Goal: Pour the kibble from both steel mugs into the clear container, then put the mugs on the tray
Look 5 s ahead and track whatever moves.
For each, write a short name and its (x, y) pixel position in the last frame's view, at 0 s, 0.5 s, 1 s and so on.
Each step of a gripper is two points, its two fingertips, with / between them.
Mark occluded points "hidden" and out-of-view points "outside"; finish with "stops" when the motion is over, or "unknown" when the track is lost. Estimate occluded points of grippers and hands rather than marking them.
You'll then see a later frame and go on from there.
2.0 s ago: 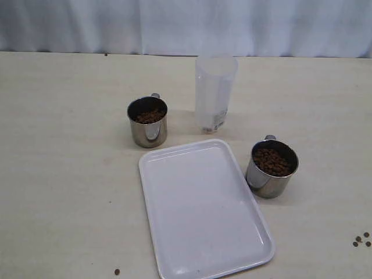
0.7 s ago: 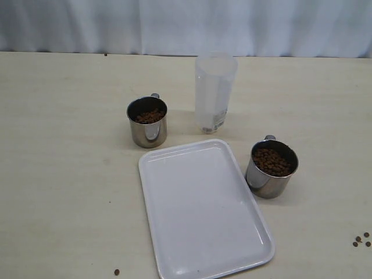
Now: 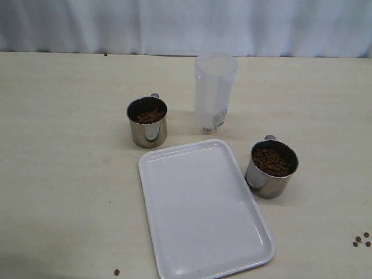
robot's left gripper: outside (42, 122)/(42, 122) (40, 107)/(40, 107) (41, 101)/(41, 101) (38, 104)/(38, 104) (87, 125)/(87, 125) (103, 140)/(103, 140) (110, 129)/(118, 145) (110, 116)/(122, 137) (126, 117)/(138, 141) (136, 115)/(148, 138)

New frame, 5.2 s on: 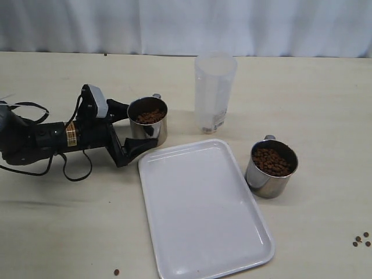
steel mug: (148, 121) (148, 121) (148, 121) (144, 98) (133, 41) (152, 24) (167, 19) (178, 19) (184, 19) stops
robot's left gripper: (146, 118)/(157, 141) (155, 117)/(166, 140) (158, 117)/(168, 136) (153, 93)/(165, 112) (140, 40)/(156, 61) (153, 18)/(169, 43) (171, 16)/(184, 45) (171, 7)/(183, 39) outside/(190, 29) outside/(187, 27) (178, 3)/(184, 37)

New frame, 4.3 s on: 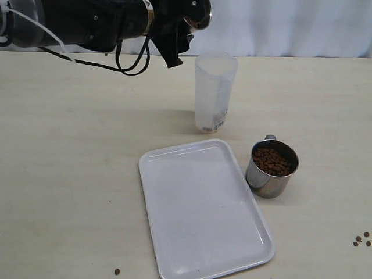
steel mug: (185, 19) (185, 20) (185, 22) (187, 24) (192, 25) (194, 25) (195, 26) (198, 27) (199, 26) (200, 25) (205, 26)
robot's left gripper: outside/(191, 28) (179, 4)/(186, 38) (178, 3)/(183, 37) (188, 4)/(190, 39) (192, 3)/(190, 38) (193, 2)/(189, 38) (192, 2)/(189, 37) (197, 3)/(193, 38) (198, 2)/(191, 37) outside/(191, 35) (202, 8)/(193, 41)

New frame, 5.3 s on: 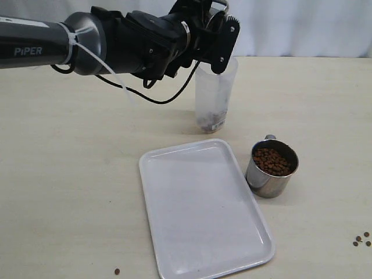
steel mug: (208, 30) (209, 30) (209, 30) (209, 30) (209, 30) (211, 30) (216, 31) (218, 32) stops
robot's left gripper: (208, 5)/(197, 38) (208, 5)/(194, 36) (209, 6)/(194, 36) (209, 7)/(193, 37) (210, 7)/(192, 36) (211, 8)/(191, 35) (220, 11)/(199, 38) (226, 14)/(201, 37) (227, 15)/(201, 37) (227, 16)/(201, 37) (232, 14)/(204, 34)

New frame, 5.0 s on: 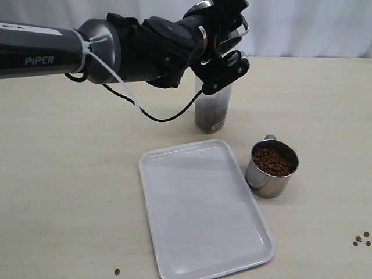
steel mug: (219, 30) (219, 29) (217, 27) (221, 29) (225, 31) (228, 30) hidden (137, 25) (79, 73) (76, 101) (91, 121)
robot's left gripper: (232, 14)/(204, 34) (235, 16)/(204, 31) (233, 17)/(201, 28) (231, 13)/(202, 31) (245, 22)/(212, 33) (240, 16)/(214, 40) outside/(199, 25) outside/(159, 31) (75, 69)/(103, 89) (72, 118)/(98, 131) (97, 121)/(120, 135)

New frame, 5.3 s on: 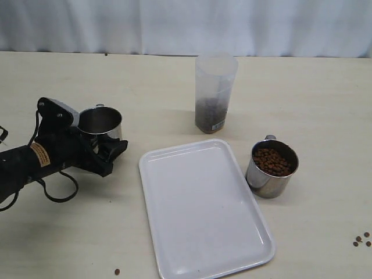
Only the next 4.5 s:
steel mug: (101, 132) (103, 134) (107, 138) stops
robot's left gripper: (104, 130)/(125, 144) (101, 135)/(122, 148) (106, 136)/(129, 151) (104, 131)/(127, 148) (99, 123)/(123, 140) (81, 93)/(111, 105) (75, 81)/(97, 93) (54, 108)/(54, 108) outside outside

